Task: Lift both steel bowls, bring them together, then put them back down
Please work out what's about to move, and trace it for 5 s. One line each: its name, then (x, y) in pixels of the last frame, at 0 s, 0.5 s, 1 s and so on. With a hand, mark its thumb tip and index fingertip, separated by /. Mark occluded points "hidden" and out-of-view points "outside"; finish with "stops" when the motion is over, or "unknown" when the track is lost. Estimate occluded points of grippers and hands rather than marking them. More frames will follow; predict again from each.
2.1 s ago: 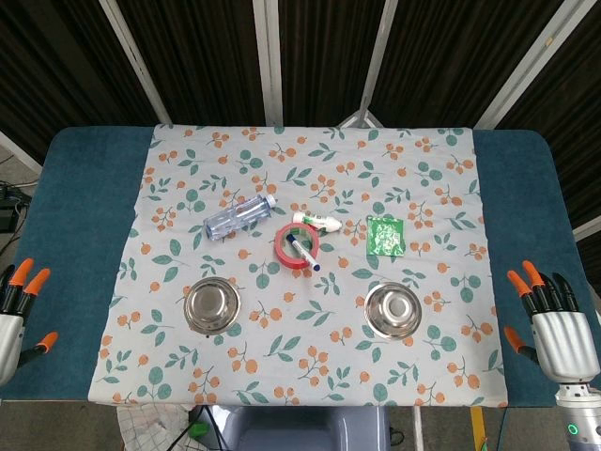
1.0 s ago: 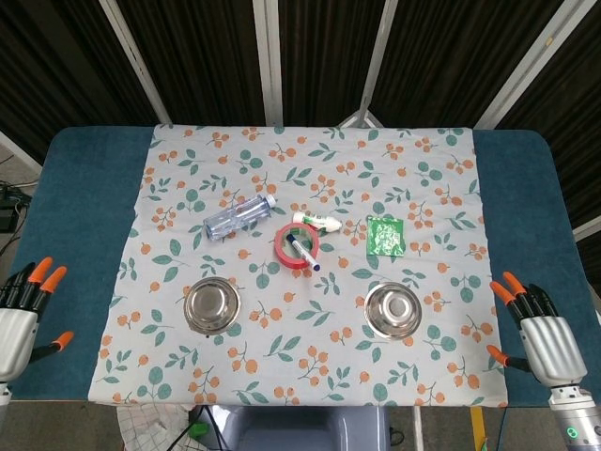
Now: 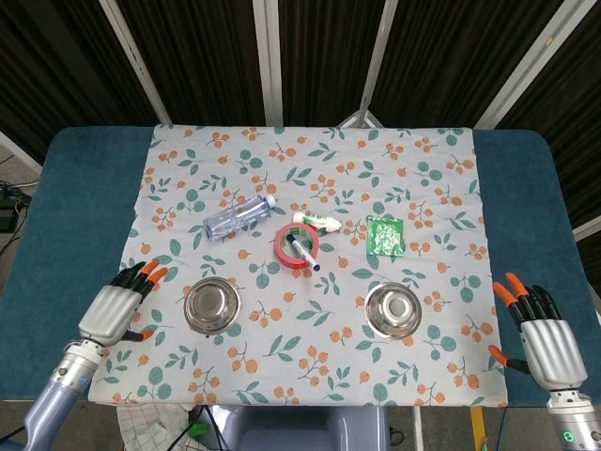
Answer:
steel bowl: (212, 305) (212, 305) (212, 305) (212, 306) (211, 307) (209, 305) (199, 290) (187, 268) (187, 262) stops
left robot hand: (152, 332)/(166, 270) (184, 333)/(208, 273) (206, 338)/(233, 280) (210, 337)/(235, 280) (212, 335)/(235, 282) (209, 332)/(231, 283) (201, 318)/(220, 266) (190, 297)/(206, 241) (190, 292)/(205, 234) stops
right robot hand: (490, 347)/(494, 284) (493, 345)/(498, 282) (495, 343)/(501, 280) (496, 341)/(504, 278) (497, 340)/(505, 277) (497, 340)/(506, 276) (487, 342)/(492, 280) (445, 351)/(437, 293) (404, 350)/(390, 294) (390, 343)/(378, 290) (393, 343)/(382, 289)

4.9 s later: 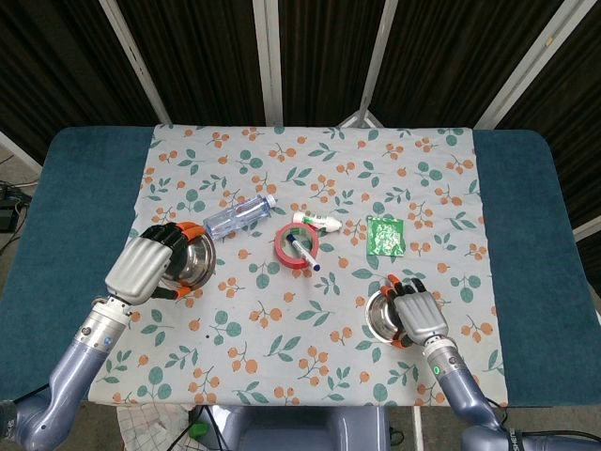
steel bowl: (185, 259) (183, 256) (188, 257) (202, 261) (206, 260) (210, 262) (225, 271) (240, 277) (254, 284) (264, 292) (261, 293)
steel bowl: (393, 316) (392, 316) (388, 300) (391, 263) (397, 243) (387, 249) (364, 262) (344, 269) (322, 282) (300, 299) (296, 298)
left robot hand: (189, 289)/(204, 230) (188, 288)/(201, 227) (193, 289)/(205, 228) (208, 295)/(216, 232) (214, 296)/(215, 232) (221, 300)/(215, 235) (236, 307)/(231, 246) (251, 315)/(246, 255) (263, 322)/(260, 263) (273, 326)/(272, 269) (272, 327)/(268, 268)
right robot hand: (393, 343)/(382, 289) (392, 342)/(379, 289) (387, 327)/(379, 272) (385, 293)/(386, 232) (389, 274)/(392, 208) (381, 282)/(377, 214) (359, 297)/(354, 227) (340, 304)/(337, 233) (319, 316)/(316, 244) (297, 333)/(292, 260) (288, 333)/(285, 262)

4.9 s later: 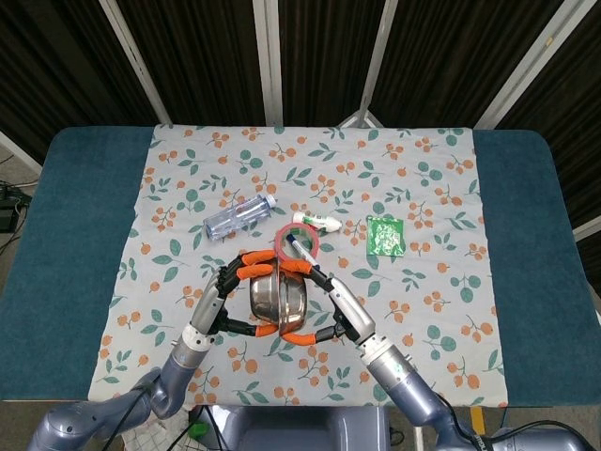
steel bowl: (266, 294) (241, 287) (245, 288) (262, 298) (253, 295) (226, 265) (206, 270) (193, 283) (193, 289) (195, 293) (196, 294)
steel bowl: (292, 302) (310, 286) (308, 287) (297, 299) (309, 291) (353, 271) (376, 280) (393, 289) (415, 292) (428, 298) (433, 302)
left robot hand: (276, 328)/(272, 269) (254, 325)/(249, 267) (256, 326)/(253, 268) (271, 333)/(269, 276) (263, 332)/(261, 277) (233, 301)/(236, 248) (209, 303)/(221, 249) (193, 312)/(213, 259) (193, 317)/(213, 264) (195, 321)/(216, 266) (195, 321)/(219, 265)
right robot hand: (284, 336)/(281, 265) (303, 319)/(300, 248) (302, 321)/(298, 249) (290, 333)/(286, 262) (302, 325)/(298, 252) (350, 307)/(341, 235) (381, 313)/(359, 250) (403, 318)/(374, 263) (426, 319)/(397, 267) (438, 323)/(411, 272) (440, 328)/(414, 278)

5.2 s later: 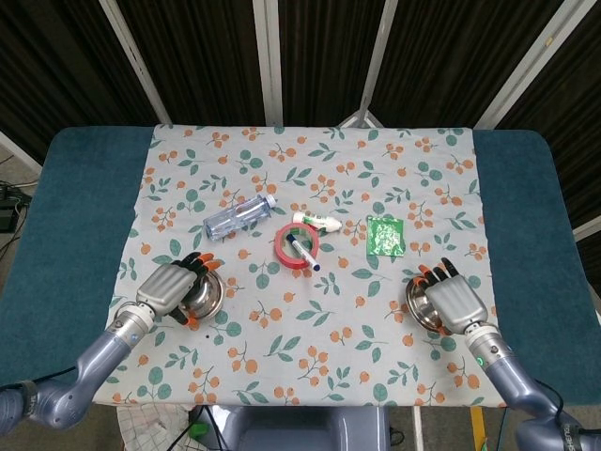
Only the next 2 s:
left robot hand: (195, 320)/(220, 264) (192, 320)/(218, 262) (177, 318)/(201, 255) (134, 326)/(150, 260) (105, 341)/(116, 274)
right robot hand: (440, 330)/(415, 280) (439, 328)/(413, 270) (446, 305)/(429, 243) (472, 299)/(467, 235) (496, 322)/(492, 258)

